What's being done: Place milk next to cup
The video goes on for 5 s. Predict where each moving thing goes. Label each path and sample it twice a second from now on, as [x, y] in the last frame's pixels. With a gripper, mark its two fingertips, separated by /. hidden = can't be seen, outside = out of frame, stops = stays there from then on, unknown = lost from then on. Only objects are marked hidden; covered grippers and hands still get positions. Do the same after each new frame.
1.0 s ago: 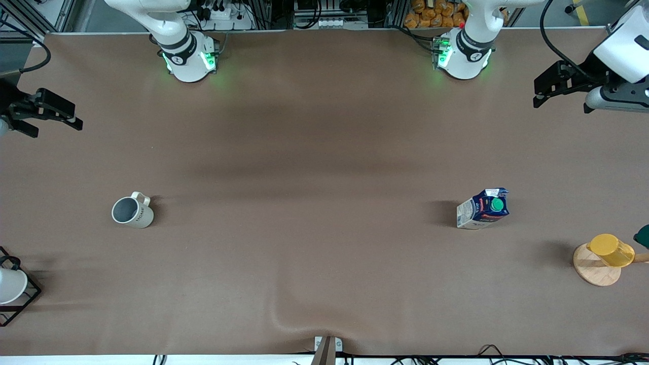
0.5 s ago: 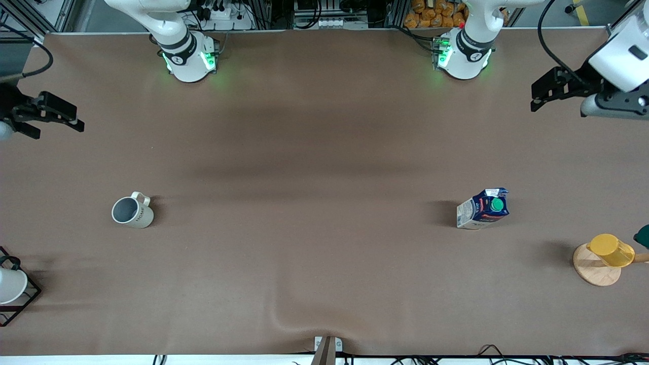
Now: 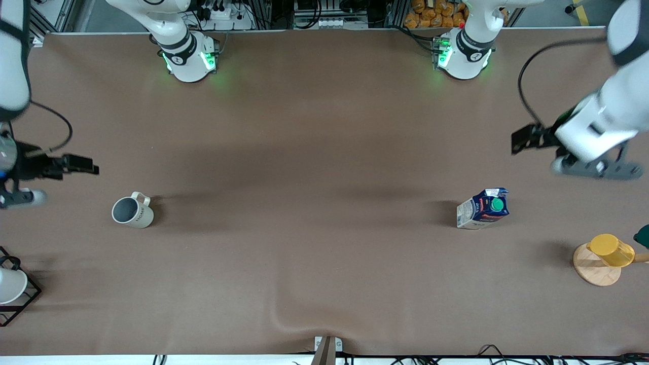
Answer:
white-grey mug: [133, 211] [133, 211] [135, 212] [137, 214] [151, 215] [221, 213] [288, 206] [317, 203] [323, 205] stops
blue and white milk carton: [483, 209] [483, 209] [483, 209] [483, 209] [484, 209] [488, 210] [477, 209] [458, 200] [440, 188] [418, 177] hidden
robot's left gripper: [513, 153]/[554, 157] [489, 195]/[523, 198] [484, 204]/[516, 205] [477, 203]/[508, 204] [486, 205]/[500, 205] [497, 205]/[508, 206] [479, 200]/[490, 200] [464, 194]/[475, 193] [440, 179]/[450, 178] [404, 162]/[415, 160] [350, 150]/[360, 148]
robot's right gripper: [64, 177]/[97, 171] [81, 206]/[111, 200] [100, 222]/[125, 216] [118, 222]/[122, 221] [131, 219]/[132, 219] [199, 215]/[201, 215] [277, 200]/[278, 200] [310, 198]/[311, 199] [307, 198]/[317, 202] [241, 199]/[269, 213] [141, 216]/[173, 224]

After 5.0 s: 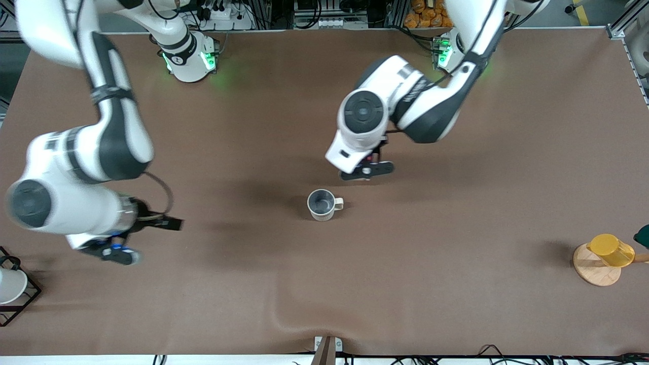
robot's left gripper: [353, 150]/[363, 148] [322, 152]/[332, 150] [324, 163]/[333, 161] [322, 167]/[332, 166] [314, 165]/[331, 163] [305, 165]/[335, 162] [319, 168]/[352, 163] [447, 198]/[483, 191] [539, 159]/[582, 155] [530, 119]/[575, 121] [531, 117]/[577, 120]
robot's right gripper: [147, 215]/[178, 223] [100, 221]/[132, 222] [77, 169]/[111, 171] [66, 155]/[102, 158] [49, 155]/[87, 157] stops

